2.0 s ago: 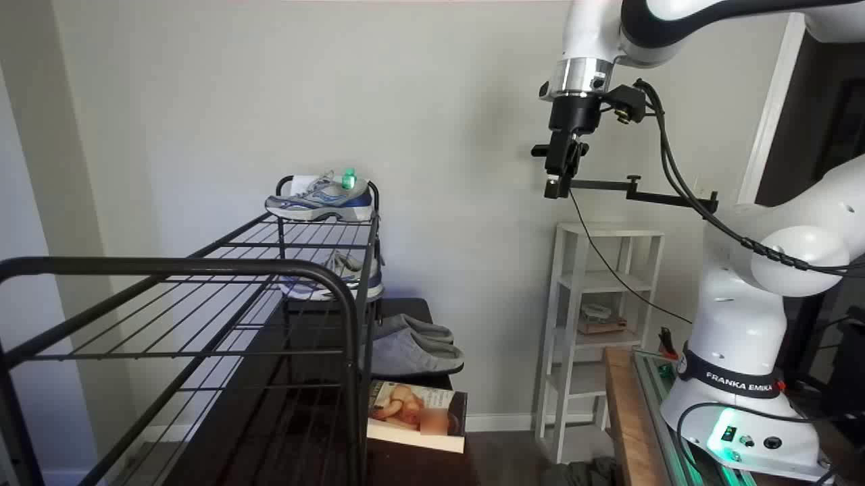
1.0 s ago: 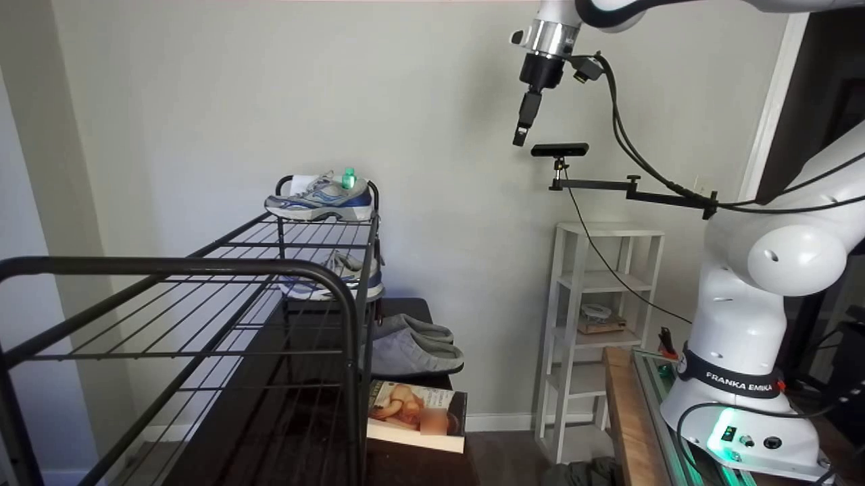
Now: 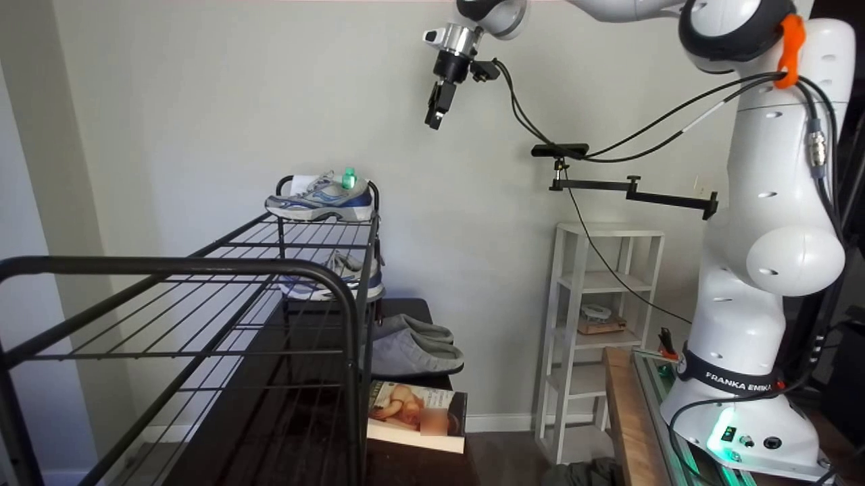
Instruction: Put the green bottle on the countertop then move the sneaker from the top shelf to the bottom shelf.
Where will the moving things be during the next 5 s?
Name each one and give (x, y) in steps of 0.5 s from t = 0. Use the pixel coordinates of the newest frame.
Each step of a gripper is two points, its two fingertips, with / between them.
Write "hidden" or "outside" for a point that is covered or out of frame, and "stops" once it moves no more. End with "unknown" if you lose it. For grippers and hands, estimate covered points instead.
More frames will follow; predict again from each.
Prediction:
green bottle: (347, 186) (347, 186) (347, 186) (347, 186) (347, 186) (347, 186) (347, 186) (347, 186) (347, 186) (345, 163) (342, 136)
gripper: (429, 125)/(434, 130) (405, 148)/(407, 152) (383, 159)/(380, 164) (368, 167)/(362, 173) (367, 175)/(361, 181) (366, 173)/(362, 179) (365, 171)/(361, 178) (360, 167)/(355, 175) (354, 177)/(350, 182) (348, 179)/(346, 181) (340, 146)/(338, 148)

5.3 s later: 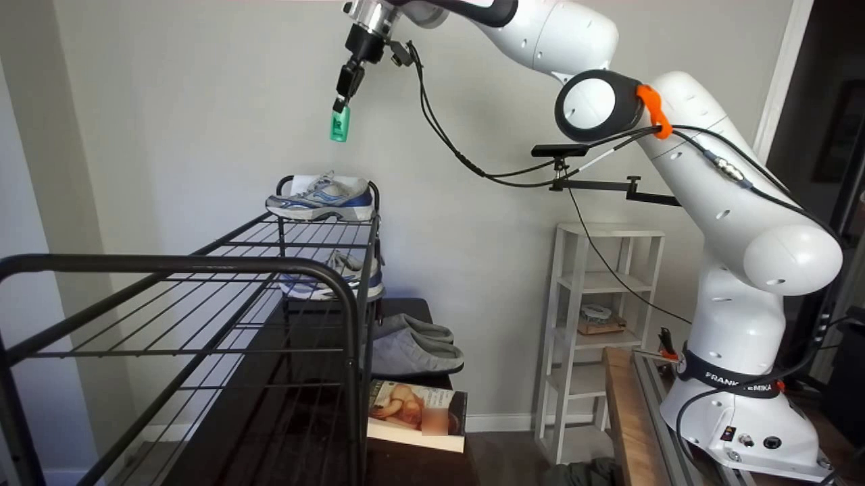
green bottle: (341, 122) (384, 120) (424, 123) (434, 137) (435, 161) (440, 209) (445, 252) (446, 256) (440, 265) (434, 275) (428, 283)
gripper: (341, 111)/(338, 112) (390, 98)/(387, 98) (426, 116)/(421, 115) (435, 129)/(429, 128) (436, 158)/(430, 159) (434, 228)/(428, 230) (445, 248)/(442, 250) (445, 251)/(442, 254) (443, 273)/(443, 277) (424, 271)/(425, 276) (426, 278)/(426, 283)

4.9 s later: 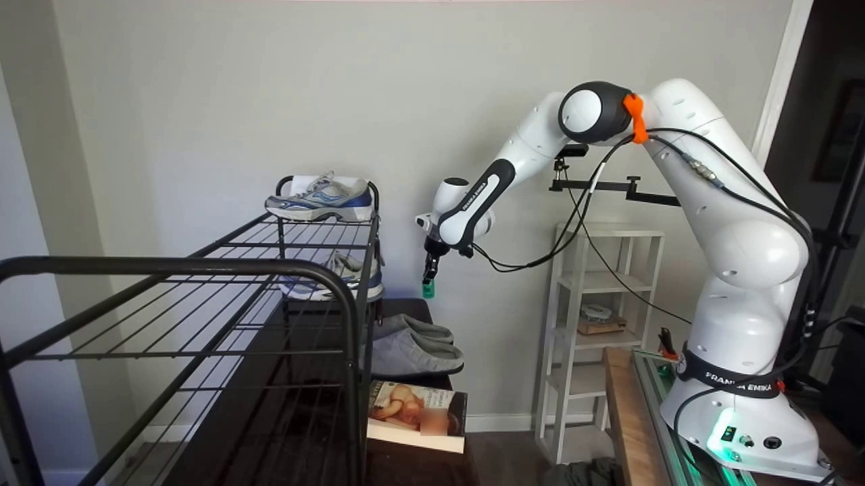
green bottle: (428, 283) (426, 283) (430, 283) (421, 287) (421, 297) stops
gripper: (426, 278)/(426, 283) (426, 276)/(425, 280) (431, 274)/(431, 276) (419, 278)/(418, 281) (419, 290)/(418, 293) (420, 291)/(419, 295) (414, 290)/(414, 295) (412, 289)/(412, 294) (413, 287)/(413, 295) (416, 280)/(414, 294) (418, 260)/(415, 275)

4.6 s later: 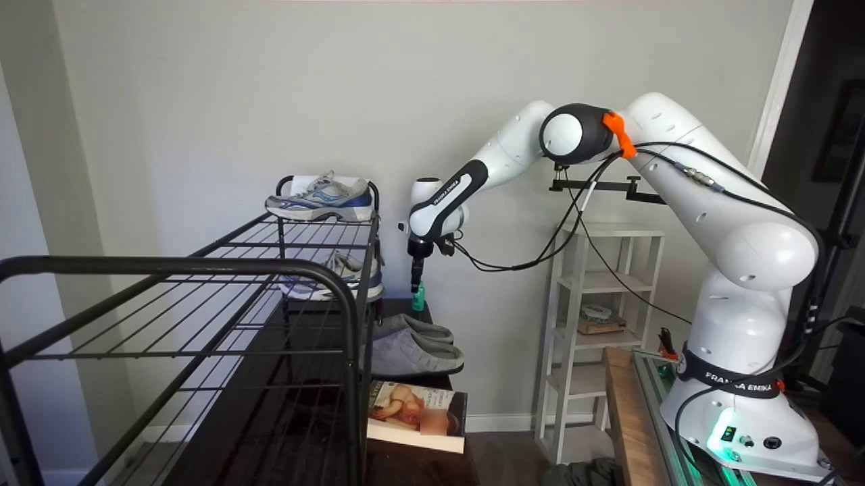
gripper: (417, 278)/(415, 292) (420, 255)/(417, 269) (453, 215)/(452, 226) (445, 187)/(448, 206) (440, 184)/(443, 203) (390, 132)/(390, 155) (343, 145)/(344, 166) (347, 167)/(351, 182) (349, 187)/(354, 199) (345, 196)/(347, 201) (343, 193)/(345, 196)

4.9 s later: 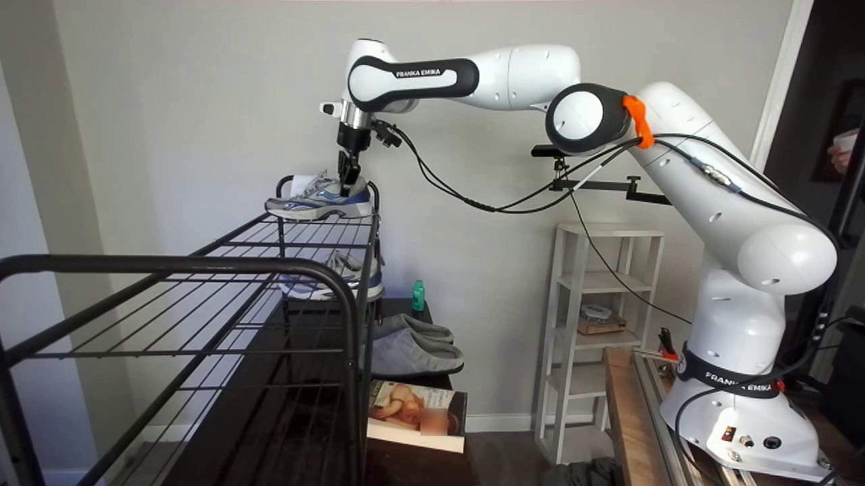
gray and blue sneaker: (322, 200) (318, 169) (345, 191) (375, 204) (406, 209) (438, 214) (469, 219) (455, 232) (421, 259) (401, 274) (381, 281)
gripper: (343, 193)/(345, 196) (337, 162)/(337, 164) (357, 182)/(356, 184) (386, 195)/(385, 198) (412, 208)/(411, 212) (420, 207)/(418, 210) (479, 208)/(478, 212) (488, 229)/(488, 232) (429, 251)/(429, 254) (412, 279)/(412, 283) (398, 284)/(398, 289)

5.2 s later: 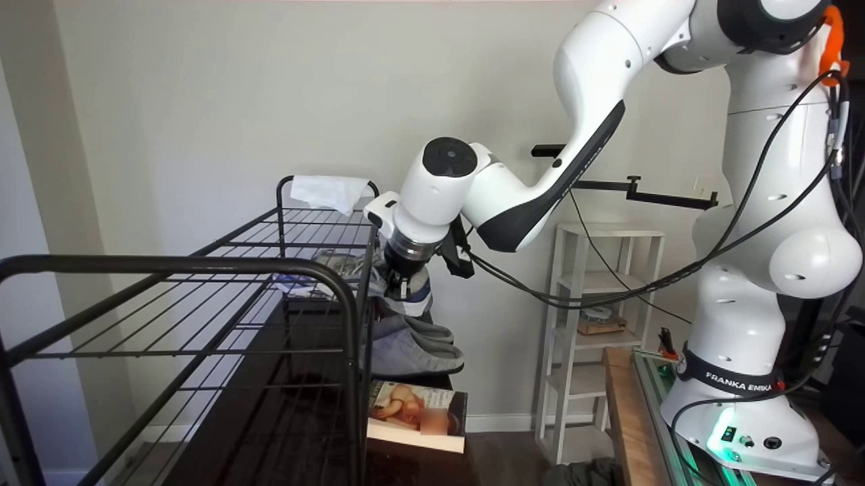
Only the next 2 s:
gray and blue sneaker: (370, 285) (351, 287) stops
gripper: (386, 290)/(387, 294) (370, 279)/(369, 284) (369, 270)/(366, 283) (380, 247)/(375, 280) (439, 236)/(428, 259)

